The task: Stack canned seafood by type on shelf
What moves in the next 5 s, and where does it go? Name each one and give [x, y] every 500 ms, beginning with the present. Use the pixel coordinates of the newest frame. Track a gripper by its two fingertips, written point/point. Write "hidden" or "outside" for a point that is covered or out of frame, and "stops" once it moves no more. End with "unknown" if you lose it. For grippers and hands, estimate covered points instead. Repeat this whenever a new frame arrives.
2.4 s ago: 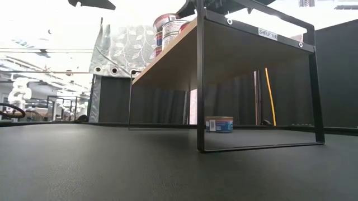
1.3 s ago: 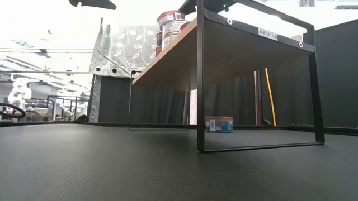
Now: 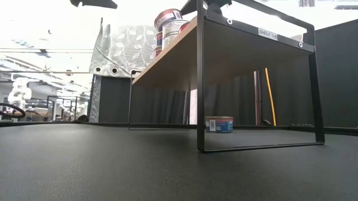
left gripper: [117, 7]/[128, 0] [117, 6]/[128, 0] [118, 6]/[129, 0] [120, 6]/[131, 0] [125, 9]/[138, 2] [131, 12]/[145, 3] [136, 14]/[151, 4] [138, 15]/[154, 5] stops
right gripper: [180, 11]/[176, 18] [179, 14]/[176, 20] [197, 14]/[193, 22] [217, 19]/[212, 28] [223, 48]/[220, 54] [229, 77]/[227, 79] [234, 102]/[233, 101] [233, 112]/[232, 110] [230, 111]/[228, 110] [229, 111]/[228, 110] [227, 117]/[225, 116]

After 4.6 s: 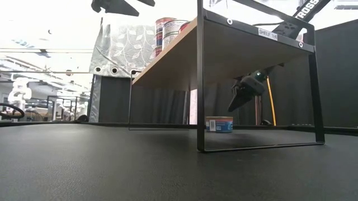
blue seafood can: [219, 124] [217, 124] [232, 120] [235, 119] stops
left gripper: [139, 15]/[154, 5] [139, 15]/[154, 5] [139, 15]/[154, 5] [138, 11]/[153, 1] [139, 10]/[153, 0] [141, 9]/[154, 0] stops
right gripper: [229, 111]/[228, 110] [227, 118]/[225, 117] [240, 124]/[237, 122] [251, 118]/[250, 116] [251, 105]/[242, 98] [247, 92]/[230, 79] [247, 104]/[226, 93] [245, 114]/[223, 104] [244, 118]/[224, 110] [242, 117]/[225, 111] [239, 115]/[226, 111]

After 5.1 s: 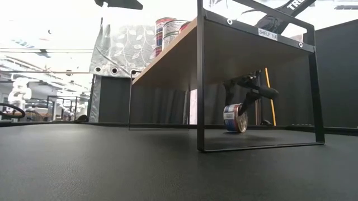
blue seafood can: [235, 118] [239, 118] [242, 118] [245, 118] [249, 115] [253, 112] [257, 109] hidden hidden hidden hidden
right gripper: [239, 115]/[227, 111] [240, 114]/[230, 110] [242, 113]/[234, 110] [243, 112]/[237, 109] [247, 109]/[242, 107] [252, 107]/[247, 105] [256, 104]/[252, 102] outside outside outside outside

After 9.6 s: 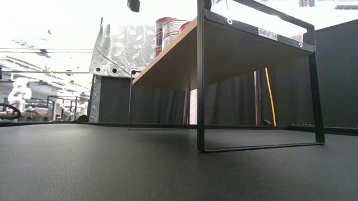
blue seafood can: hidden hidden hidden hidden hidden [169, 5] [170, 8] [170, 9] [169, 10] [169, 11] [171, 13]
left gripper: outside outside outside outside outside [161, 8]/[162, 2] [160, 15]/[162, 9] [159, 17]/[162, 11] [159, 17]/[162, 12] [160, 17]/[163, 10] [163, 11]/[170, 1]

